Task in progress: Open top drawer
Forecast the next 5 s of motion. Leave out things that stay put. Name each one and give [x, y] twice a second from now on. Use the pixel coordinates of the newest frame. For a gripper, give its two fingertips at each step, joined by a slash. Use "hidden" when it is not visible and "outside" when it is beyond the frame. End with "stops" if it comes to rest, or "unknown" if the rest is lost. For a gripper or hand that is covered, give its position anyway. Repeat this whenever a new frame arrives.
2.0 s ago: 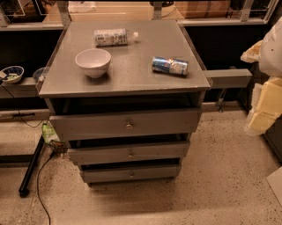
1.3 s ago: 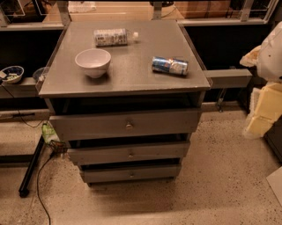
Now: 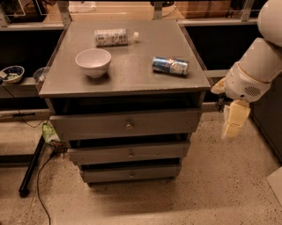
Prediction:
robot gripper: [212, 91]/[226, 138] [208, 91]/[222, 138] [200, 91]/[212, 138] [188, 95]/[200, 143] [187, 102]/[196, 149] [184, 109]/[191, 155] [180, 109]/[186, 153] [174, 103]/[179, 146] [172, 101]/[175, 143] [170, 102]/[173, 143] [166, 104]/[169, 145]

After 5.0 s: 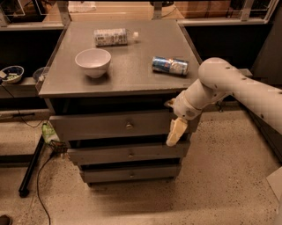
robot gripper: [166, 104]/[169, 145] [164, 105]/[168, 146] [165, 106]/[169, 148] [167, 111]/[174, 152] [168, 114]/[179, 156] [169, 113]/[178, 156] [170, 108]/[175, 153] [168, 108]/[174, 151] [166, 108]/[172, 149] [161, 109]/[168, 148] [160, 110]/[170, 150]

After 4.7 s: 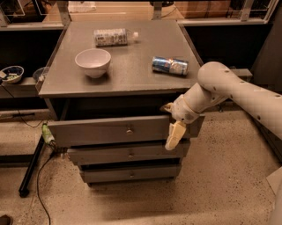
grey wooden top drawer: [126, 123] [126, 123] [126, 123] [126, 124] [126, 126] [127, 128] stops
robot gripper: [161, 109]/[168, 148] [159, 111]/[170, 150] [159, 113]/[173, 152] [159, 115]/[175, 154] [159, 118]/[179, 157] [162, 123]/[186, 162] [165, 127]/[193, 167] [167, 128]/[196, 169] [167, 124]/[193, 166] [167, 121]/[191, 164] [169, 123]/[187, 165]

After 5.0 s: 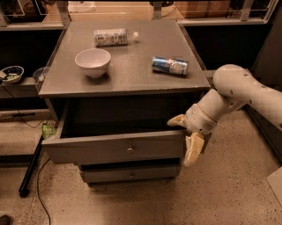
grey wooden top drawer: [127, 131] [127, 131] [127, 131] [127, 132] [127, 137] [128, 139] [127, 138] [128, 139] [128, 143] [128, 147] [128, 148]
robot gripper: [169, 123]/[187, 165] [169, 126]/[185, 166] [169, 128]/[182, 165] [169, 133]/[178, 161] [171, 141]/[175, 154] [171, 144]/[176, 157] [171, 143]/[175, 156] [172, 143]/[178, 155] [180, 151]/[185, 159] [187, 158]/[191, 162] [188, 159]/[191, 163]

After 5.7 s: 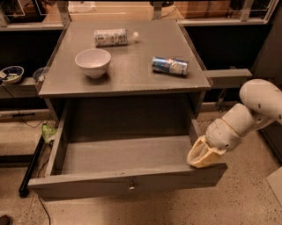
robot gripper: [188, 161]/[192, 165] [188, 161]/[192, 165] [186, 150]/[203, 174] [185, 138]/[214, 184] [184, 144]/[211, 188] [184, 149]/[210, 193] [185, 148]/[207, 197] [187, 147]/[203, 200] [186, 149]/[204, 201] [185, 152]/[205, 202] [188, 156]/[212, 207]

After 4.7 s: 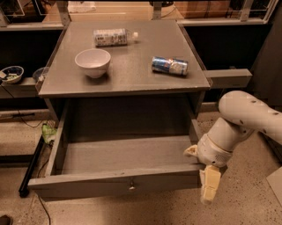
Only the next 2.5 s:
robot gripper: [185, 153]/[205, 203] [189, 157]/[215, 208] [191, 159]/[221, 211] [193, 161]/[224, 214] [194, 163]/[226, 215] [195, 164]/[228, 217]

